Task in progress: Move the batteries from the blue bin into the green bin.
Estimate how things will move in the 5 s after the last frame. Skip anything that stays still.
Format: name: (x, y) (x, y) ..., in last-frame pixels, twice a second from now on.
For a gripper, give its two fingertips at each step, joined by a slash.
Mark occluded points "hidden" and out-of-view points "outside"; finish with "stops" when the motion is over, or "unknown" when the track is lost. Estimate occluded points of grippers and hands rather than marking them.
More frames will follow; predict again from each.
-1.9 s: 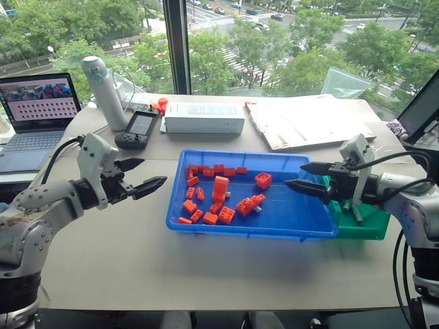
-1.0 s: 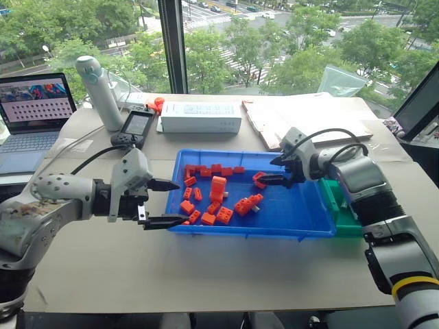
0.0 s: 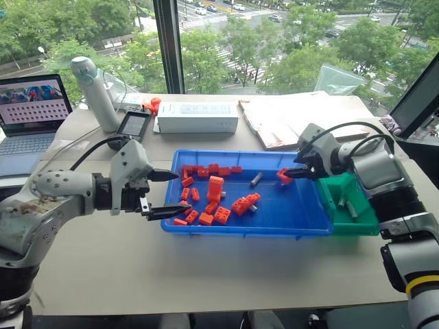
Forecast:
orange stepped block: (249, 204) (249, 204) (249, 204) (249, 204) (249, 204) (249, 204) (249, 204) (251, 204) (252, 204) (280, 162) hidden
grey battery: (257, 180) (257, 180) (258, 179) (260, 178) (321, 155) (341, 192) hidden hidden hidden (347, 204) hidden
left gripper: (179, 175)/(191, 206) (178, 178)/(191, 209) (177, 181)/(190, 212) (176, 182)/(190, 212) (185, 175)/(199, 205) (197, 172)/(208, 202) (195, 174)/(206, 204) (189, 178)/(200, 208) stops
right gripper: (294, 160)/(283, 173) (273, 167)/(259, 180) (263, 170)/(247, 184) (263, 172)/(252, 183) (324, 149)/(312, 163) (350, 168)/(333, 190) (273, 180)/(268, 205) (248, 191)/(244, 208) (248, 193)/(244, 205) (281, 149)/(274, 162) (269, 168)/(263, 178)

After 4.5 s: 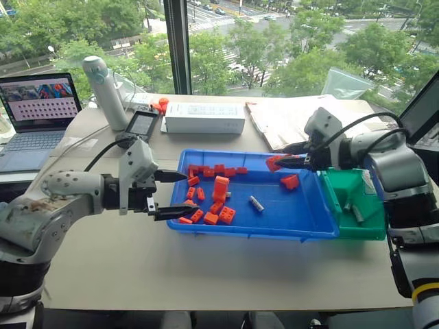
orange stepped block: (280, 162) hidden hidden hidden hidden hidden (281, 195) stops
tall orange block: (219, 188) (219, 188) (219, 188) (219, 188) (219, 188) (219, 188) (219, 188) (219, 188) (219, 188) (224, 186) (245, 176)
grey battery: (256, 204) hidden hidden hidden hidden hidden (274, 187) hidden hidden (339, 202) hidden
left gripper: (187, 177)/(199, 208) (187, 176)/(199, 207) (187, 175)/(198, 207) (187, 175)/(198, 207) (189, 173)/(200, 204) (190, 171)/(202, 201) (192, 170)/(203, 200) (184, 175)/(195, 205) (176, 179)/(187, 210) (171, 185)/(182, 215) (176, 174)/(187, 205)
right gripper: (281, 149)/(274, 162) (269, 168)/(263, 178) (257, 187)/(253, 195) (248, 202)/(246, 206) (255, 201)/(251, 207) (262, 200)/(257, 207) (270, 183)/(265, 191) (253, 178)/(246, 192) (235, 173)/(227, 193) (227, 170)/(218, 190) (249, 164)/(242, 177)

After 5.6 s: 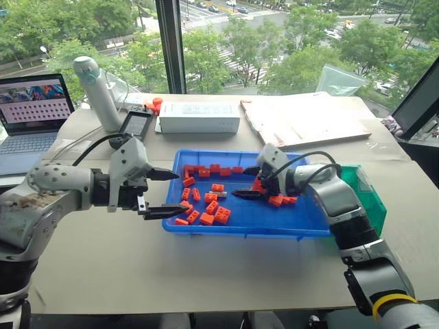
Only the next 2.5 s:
orange stepped block: (281, 197) (286, 199) (288, 199) (294, 200) stops
tall orange block: (260, 185) hidden hidden (276, 190) stops
grey battery: (219, 194) (219, 194) (222, 194) (288, 173) (343, 178) (340, 196)
left gripper: (180, 176)/(189, 208) (172, 174)/(184, 206) (172, 171)/(183, 203) (195, 160)/(206, 192) (206, 153)/(218, 182) (195, 140)/(212, 167)
right gripper: (242, 171)/(230, 193) (230, 186)/(219, 206) (226, 190)/(221, 199) (295, 171)/(288, 178) (362, 158)/(351, 169) (386, 138)/(364, 158)

